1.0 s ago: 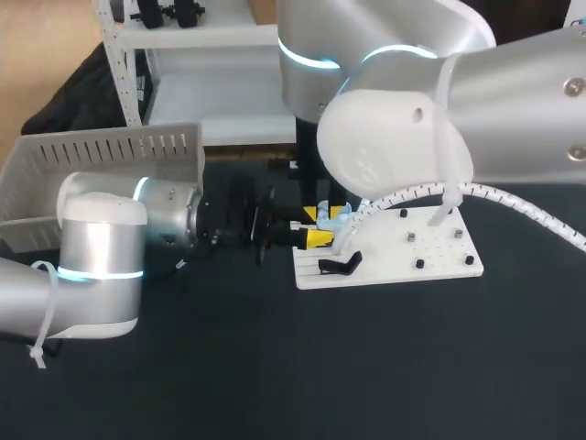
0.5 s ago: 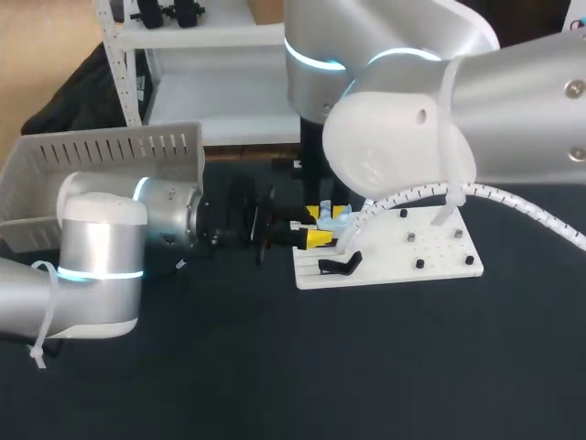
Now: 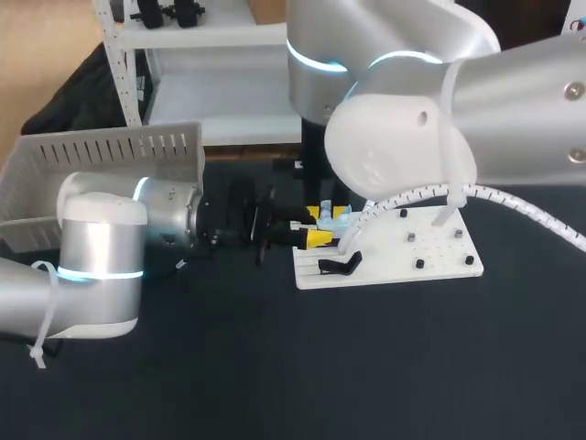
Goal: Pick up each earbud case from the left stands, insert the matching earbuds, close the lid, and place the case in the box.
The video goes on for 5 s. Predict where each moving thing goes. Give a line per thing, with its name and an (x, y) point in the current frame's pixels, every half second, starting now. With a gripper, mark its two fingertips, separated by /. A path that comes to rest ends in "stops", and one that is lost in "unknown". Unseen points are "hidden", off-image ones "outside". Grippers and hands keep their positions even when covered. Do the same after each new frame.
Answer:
light blue earbud case: (334, 219) (334, 219) (334, 219) (334, 219) (334, 219) (334, 219) (334, 219) (334, 219) (334, 219) (332, 221) (280, 184)
robot's left gripper: (333, 221)/(332, 233) (333, 222)/(332, 233) (333, 221)/(332, 233) (332, 222)/(331, 233) (333, 222)/(332, 234) (333, 222)/(332, 234) (333, 222)/(332, 234) (333, 222)/(332, 233) (333, 222)/(332, 234) (332, 222)/(331, 234) (290, 181)/(290, 193)
robot's right gripper: (322, 215)/(333, 215) (322, 215)/(333, 215) (322, 214)/(333, 214) (321, 213)/(332, 213) (322, 216)/(333, 216) (322, 217)/(333, 216) (309, 198)/(348, 197) (342, 186)/(401, 190) (339, 202)/(398, 206) (340, 189)/(401, 194) (363, 179)/(427, 187)

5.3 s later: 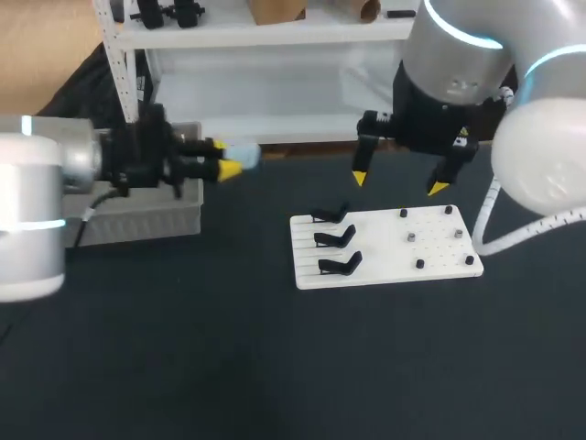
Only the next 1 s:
light blue earbud case: (241, 156) (181, 145) (159, 152)
robot's left gripper: (237, 154)/(240, 164) (174, 148)/(181, 155) (151, 156)/(160, 161)

